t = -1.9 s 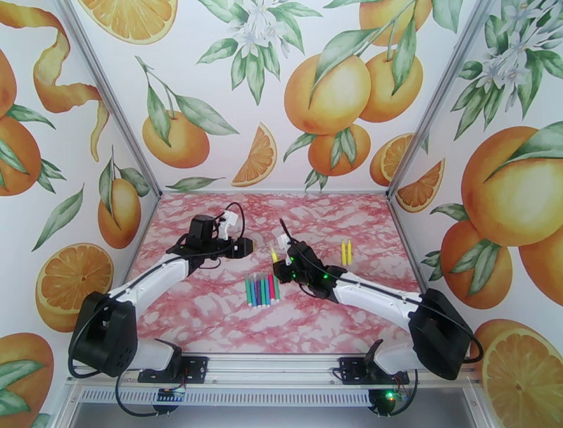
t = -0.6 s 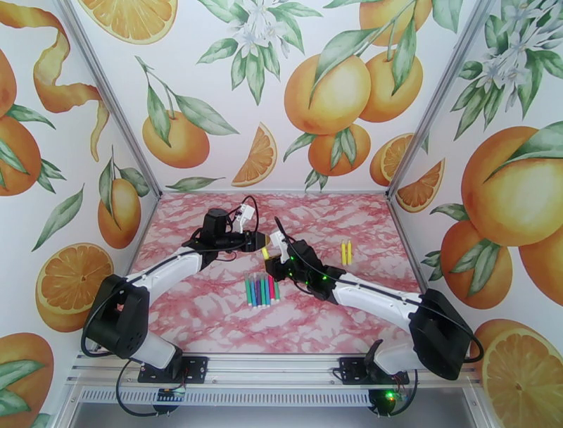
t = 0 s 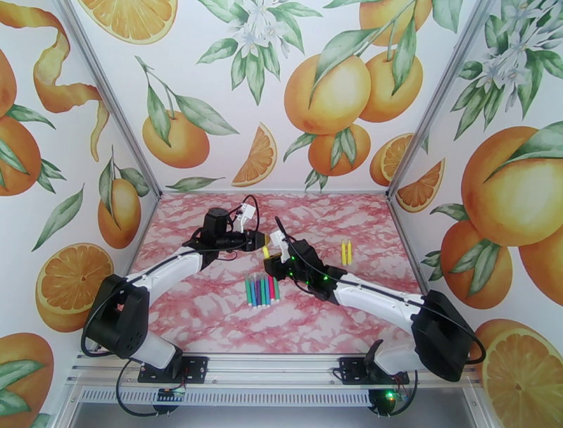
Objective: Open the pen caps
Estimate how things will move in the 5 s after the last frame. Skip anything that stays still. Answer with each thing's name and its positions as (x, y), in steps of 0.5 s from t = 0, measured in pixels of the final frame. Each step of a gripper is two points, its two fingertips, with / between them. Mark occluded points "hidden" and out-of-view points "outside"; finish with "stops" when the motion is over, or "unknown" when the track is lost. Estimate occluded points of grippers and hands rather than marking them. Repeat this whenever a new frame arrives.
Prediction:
yellow highlighter pen: (267, 255) (267, 255) (267, 255) (269, 256) (270, 258) (271, 260) (286, 256) (301, 252) (311, 249) hidden hidden
left gripper: (269, 236)/(269, 243) (269, 237)/(269, 242) (269, 237)/(269, 240) (267, 235)/(267, 238) (265, 233)/(265, 236) (263, 231)/(263, 234) (251, 234)/(251, 237) (239, 237)/(239, 240) (229, 242)/(229, 246) (223, 252)/(223, 255) (222, 252)/(222, 255)
right gripper: (265, 260)/(270, 258) (265, 259)/(270, 257) (266, 259)/(271, 257) (267, 261)/(272, 259) (269, 264)/(274, 262) (270, 266)/(275, 264) (285, 261)/(290, 259) (299, 256)/(304, 255) (313, 253)/(318, 252) (325, 255)/(330, 254) (329, 254)/(334, 254)

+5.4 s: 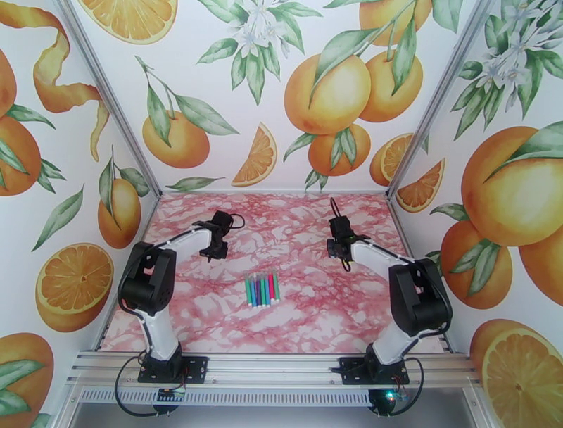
left gripper: (222, 253)/(222, 255) (221, 253)/(221, 256) (220, 254)/(220, 256) (220, 254)/(220, 256) (220, 252)/(220, 258) (219, 251)/(219, 257) (222, 246)/(222, 253) (230, 246)/(229, 253) stops
right gripper: (332, 254)/(337, 254) (332, 255)/(337, 255) (333, 255)/(338, 255) (334, 256)/(340, 256) (333, 256)/(340, 256) (332, 255)/(340, 255) (324, 251)/(332, 250) (299, 255)/(307, 254) (282, 272)/(289, 270) (274, 280)/(282, 278) (274, 286)/(282, 284)

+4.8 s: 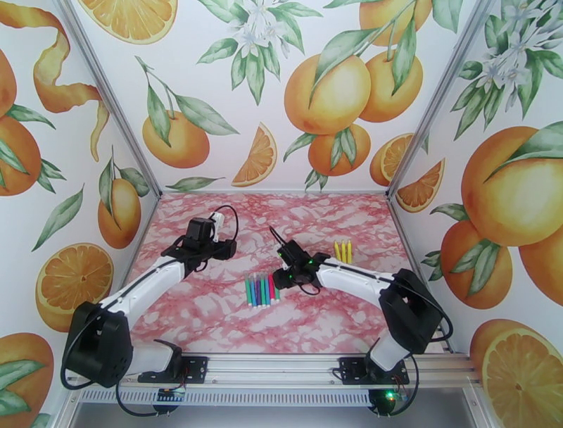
green highlighter pen: (276, 285) (276, 285) (277, 285) (279, 284) (281, 284) (283, 283) (277, 272) (270, 261) (266, 257) stops
left gripper: (235, 246)/(234, 253) (232, 247)/(231, 255) (231, 248)/(230, 255) (232, 249)/(231, 256) (233, 250)/(232, 257) (233, 251)/(232, 258) (246, 245)/(246, 253) (259, 239)/(259, 247) (266, 237)/(266, 245) stops
right gripper: (274, 283)/(282, 281) (273, 290)/(281, 288) (274, 291)/(281, 289) (276, 289)/(283, 288) (278, 288)/(284, 287) (281, 287)/(286, 285) (274, 276)/(280, 274) (268, 264)/(273, 263) (264, 259)/(270, 258) stops

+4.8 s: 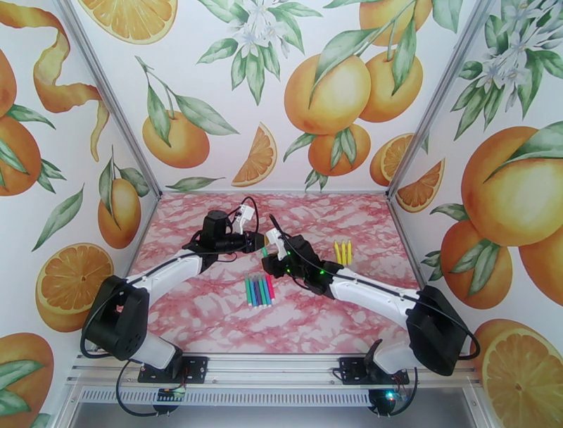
green highlighter pen: (266, 255) (267, 255) (268, 255) (269, 255) (271, 257) (275, 265) (282, 263) (290, 255) hidden hidden hidden
left gripper: (268, 237)/(268, 244) (270, 239)/(270, 243) (271, 239)/(271, 243) (272, 239)/(272, 242) (271, 237)/(271, 240) (261, 227)/(261, 231) (248, 227)/(249, 231) (238, 236)/(238, 240) (233, 242)/(233, 245) (229, 248)/(229, 251) (225, 252)/(225, 255)
right gripper: (264, 259)/(269, 257) (265, 258)/(270, 256) (266, 258)/(271, 256) (266, 257)/(272, 256) (269, 259)/(274, 257) (273, 268)/(278, 266) (280, 267)/(285, 264) (287, 257)/(292, 255) (297, 254)/(302, 252) (307, 252)/(313, 251) (316, 251)/(321, 251)

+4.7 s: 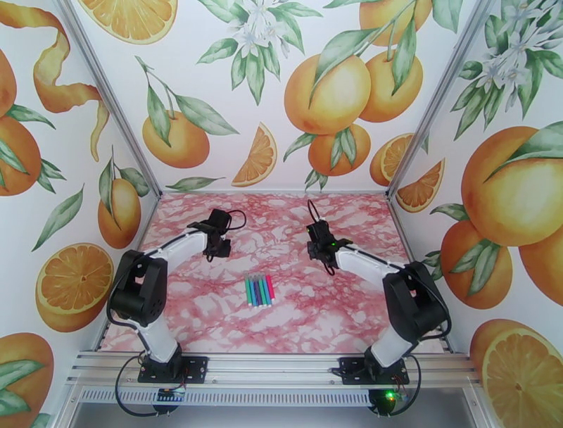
left gripper: (227, 250)/(227, 253) (225, 254)/(225, 257) (223, 257)/(223, 260) (223, 257)/(223, 260) (223, 255)/(223, 261) (227, 247)/(226, 254) (237, 246)/(236, 253) (241, 247)/(240, 254) (239, 250)/(238, 257) stops
right gripper: (311, 251)/(317, 250) (319, 251)/(324, 251) (325, 252)/(330, 252) (325, 254)/(331, 254) (325, 254)/(332, 254) (314, 250)/(322, 250) (296, 257)/(304, 256) (280, 272)/(288, 270) (270, 285)/(278, 283) (267, 289)/(275, 287) (268, 290)/(275, 288)

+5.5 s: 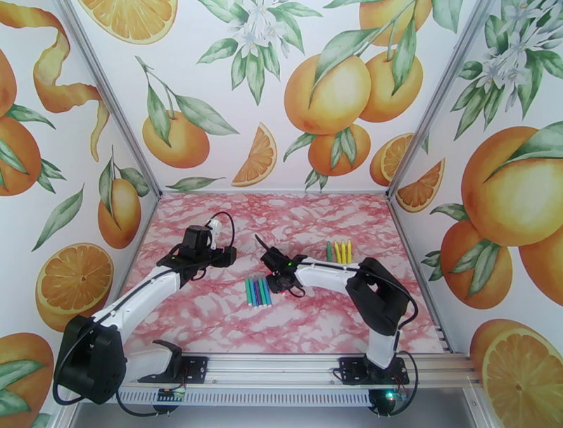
pink highlighter pen: hidden hidden hidden hidden (274, 269) (270, 263) (267, 261) stops
left gripper: (236, 252)/(235, 259) (233, 252)/(232, 259) (235, 252)/(234, 259) (239, 252)/(238, 259) (249, 247)/(249, 254) (259, 241)/(259, 248) (266, 240)/(266, 247) (269, 241)/(269, 247) stops
right gripper: (274, 288)/(279, 286) (274, 288)/(280, 286) (274, 287)/(280, 285) (274, 283)/(280, 281) (273, 273)/(278, 271) (269, 268)/(274, 266) (266, 266)/(271, 264) stops

